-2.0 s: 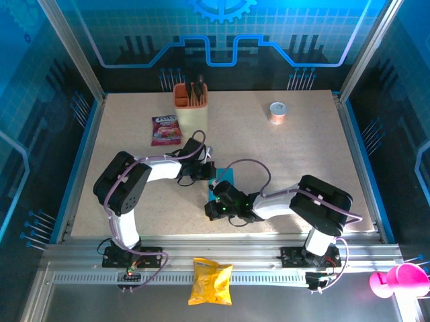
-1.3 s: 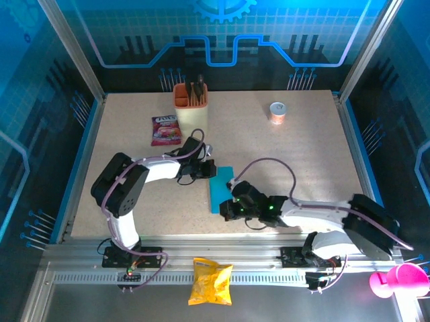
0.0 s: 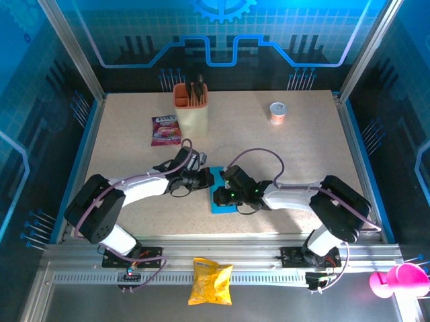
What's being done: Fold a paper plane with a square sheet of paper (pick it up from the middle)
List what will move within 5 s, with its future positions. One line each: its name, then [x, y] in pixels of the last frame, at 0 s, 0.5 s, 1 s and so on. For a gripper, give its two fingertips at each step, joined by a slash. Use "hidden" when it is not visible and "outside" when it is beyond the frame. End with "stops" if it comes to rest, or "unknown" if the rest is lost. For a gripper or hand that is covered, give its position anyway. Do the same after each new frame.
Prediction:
robot's left gripper: [214, 182]/[214, 182] [216, 187]/[216, 187] [215, 189]/[215, 189] [215, 186]/[215, 186] [215, 177]/[215, 177] [210, 163]/[211, 163] [204, 152]/[204, 152] [208, 165]/[208, 165] [211, 170]/[211, 170] [213, 174]/[213, 174] [213, 174]/[213, 174]
robot's right gripper: [215, 198]/[215, 198] [213, 204]/[213, 204] [212, 204]/[213, 204] [213, 203]/[213, 203] [213, 201]/[213, 201] [213, 200]/[213, 200] [213, 204]/[213, 204] [210, 188]/[211, 188] [208, 192]/[208, 192] stops

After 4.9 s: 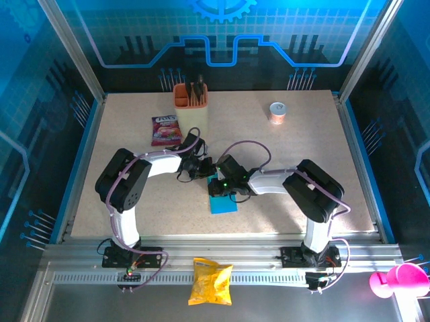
robot's left gripper: [213, 174]/[213, 174] [214, 173]/[214, 173] [214, 172]/[214, 172] [214, 162]/[214, 162] [209, 171]/[216, 170] stops
robot's right gripper: [210, 192]/[210, 192] [211, 201]/[211, 201] [212, 212]/[212, 212] [227, 192]/[227, 192] [232, 188]/[253, 188] [234, 197]/[251, 199] [230, 197]/[242, 200] [231, 199]/[239, 201] [229, 198]/[235, 200] [228, 198]/[237, 201] [225, 202]/[237, 205]

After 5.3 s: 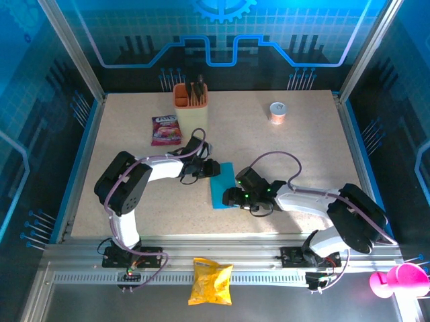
robot's right gripper: [226, 200]/[241, 204] [228, 202]/[238, 204] [229, 202]/[238, 204] [228, 203]/[239, 204] [227, 202]/[240, 204] [227, 202]/[239, 203] [226, 202]/[240, 204] [223, 200]/[236, 202] [223, 199]/[235, 202] [223, 191]/[234, 194] [223, 180]/[232, 184]

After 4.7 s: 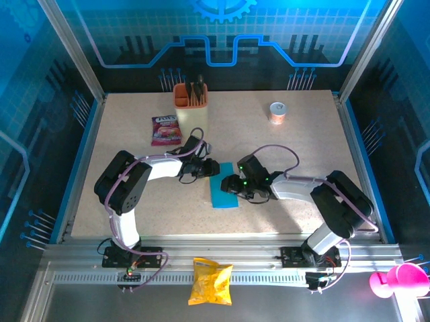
robot's left gripper: [213, 172]/[218, 171] [213, 172]/[218, 171] [212, 164]/[219, 163] [206, 180]/[217, 180] [208, 193]/[220, 197] [214, 197]/[226, 205] [223, 199]/[229, 203] [227, 202]/[227, 202] [231, 203]/[231, 203] [233, 203]/[233, 203] [229, 198]/[229, 198]
robot's right gripper: [223, 188]/[233, 192] [224, 180]/[229, 182] [227, 183]/[228, 183] [223, 185]/[223, 185] [222, 185]/[222, 186] [222, 186]/[223, 186] [223, 187]/[223, 187] [220, 182]/[228, 186] [229, 173]/[230, 174] [227, 181]/[227, 181] [225, 180]/[225, 180]

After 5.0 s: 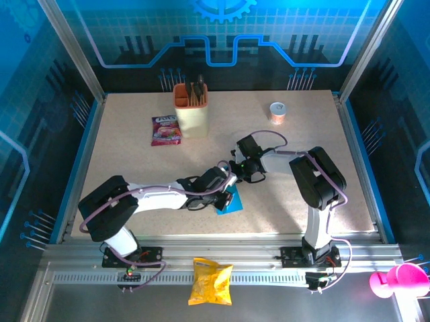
robot's left gripper: [229, 198]/[229, 198] [225, 193]/[225, 193] [221, 195]/[221, 195] [218, 195]/[218, 195] [217, 195]/[217, 195] [217, 194]/[217, 194] stops
robot's right gripper: [225, 180]/[225, 180] [225, 180]/[225, 180] [225, 180]/[225, 180] [224, 180]/[225, 180] [224, 180]/[224, 180] [224, 180]/[224, 180] [224, 180]/[224, 180] [226, 174]/[227, 175] [231, 187]/[232, 187] [225, 191]/[225, 191] [226, 194]/[226, 194]

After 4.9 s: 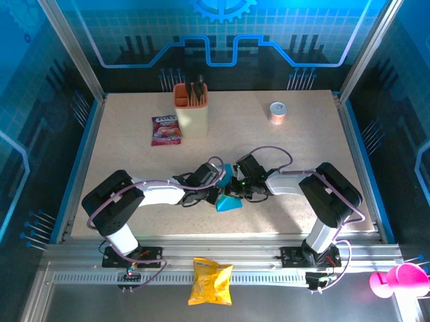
blue folded paper: [224, 187] [216, 182] [209, 184] [212, 183] [215, 182] stops
robot's right gripper: [226, 194]/[226, 194] [225, 193]/[225, 193] [228, 194]/[228, 194] [231, 195]/[231, 195] [230, 195]/[231, 195] [227, 194]/[228, 194] [227, 195]/[227, 195] [227, 195]/[227, 195] [227, 195]/[227, 195] [224, 169]/[224, 169] [216, 176]/[216, 176]

